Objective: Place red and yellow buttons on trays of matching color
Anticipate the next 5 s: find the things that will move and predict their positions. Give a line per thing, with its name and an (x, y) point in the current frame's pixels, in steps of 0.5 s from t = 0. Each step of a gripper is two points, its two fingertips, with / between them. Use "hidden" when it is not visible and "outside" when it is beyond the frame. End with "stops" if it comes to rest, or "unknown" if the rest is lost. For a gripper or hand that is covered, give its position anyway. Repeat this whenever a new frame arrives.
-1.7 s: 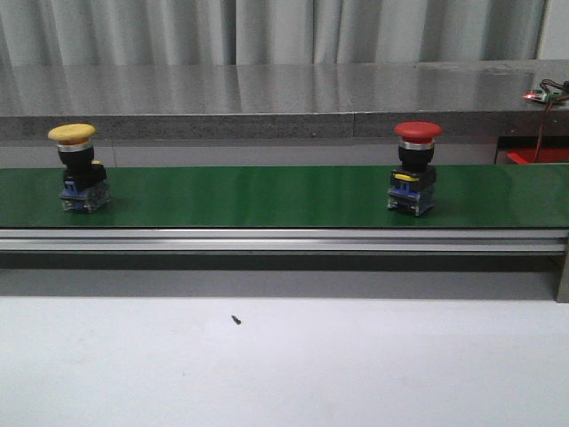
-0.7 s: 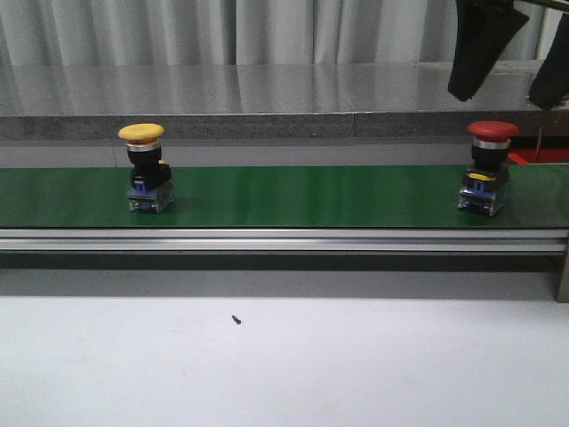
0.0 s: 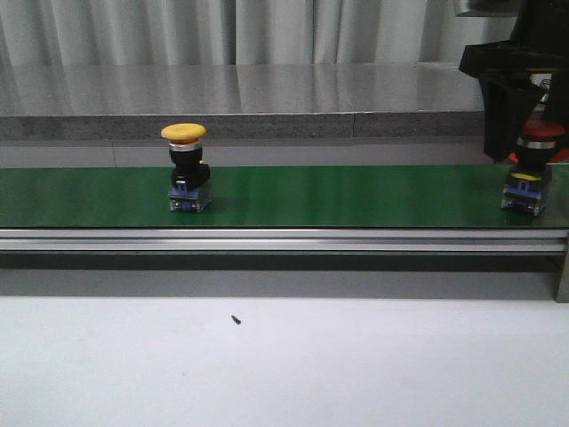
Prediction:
yellow push button: (188, 168) (218, 168) (248, 167) (281, 167) (316, 167) (350, 166) (382, 166) (414, 166) (446, 166) (477, 166) (504, 166)
robot's right gripper: (487, 149)/(531, 148) (501, 127)/(534, 126) outside outside outside outside outside outside outside outside outside

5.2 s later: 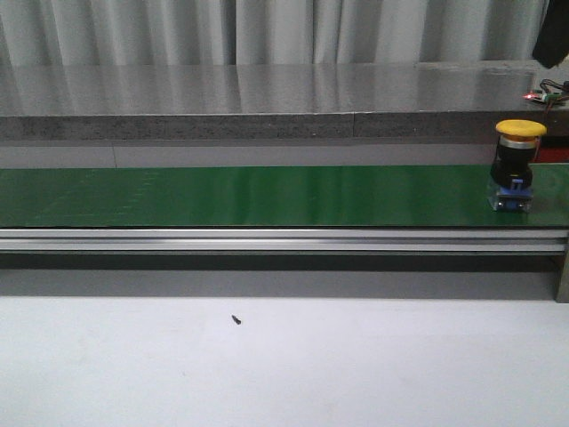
yellow push button: (515, 165) (539, 165) (552, 165) (551, 165) hidden hidden hidden hidden hidden hidden hidden
robot's right gripper: (542, 57)/outside (512, 116)/(567, 127) (514, 157)/(555, 163) (546, 125)/outside outside outside outside outside outside outside outside

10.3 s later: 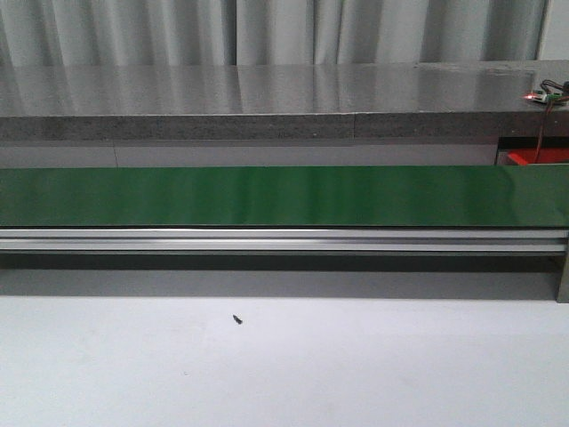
yellow push button: hidden hidden hidden hidden hidden (2, 163) (16, 157) (43, 157) (70, 157) (97, 157) (125, 157)

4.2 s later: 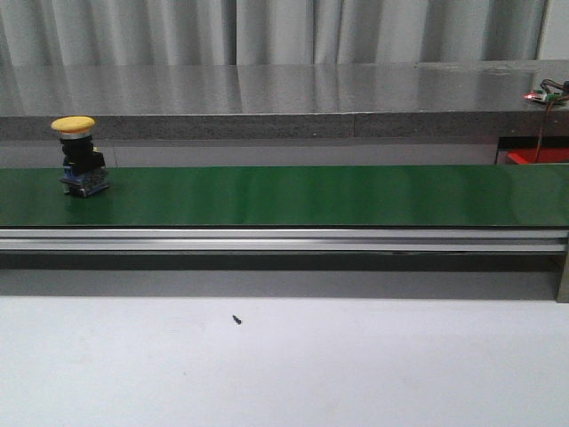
yellow push button: (81, 157) (108, 157) (136, 157) (164, 157) (191, 157) (220, 157) (248, 156) (277, 156) (307, 156) (335, 155) (374, 153)
red push button: hidden hidden hidden hidden hidden (4, 160) (26, 159) (54, 159) (84, 159) (111, 158) (141, 158)
robot's right gripper: outside outside outside outside outside outside outside outside (325, 43)/(380, 58) (301, 102)/(352, 112) (341, 120)/(368, 124)

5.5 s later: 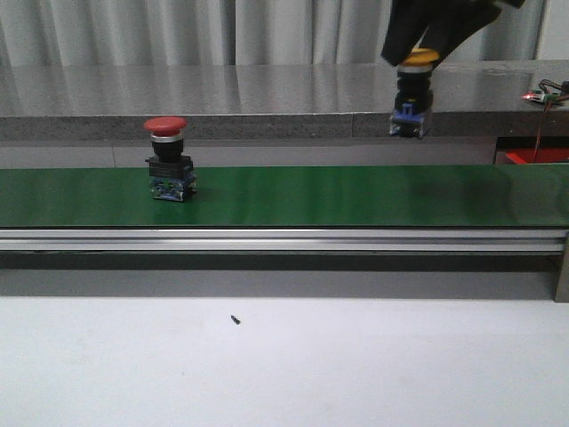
red push button: (170, 158) (199, 158) (228, 158) (258, 158) (288, 158) (321, 158) (353, 157) (383, 157) (414, 157) (445, 157) (479, 157)
robot's right gripper: (379, 62)/(407, 68) (548, 16)/outside outside outside outside outside outside outside outside (488, 82)/(541, 84) (458, 132)/(508, 132)

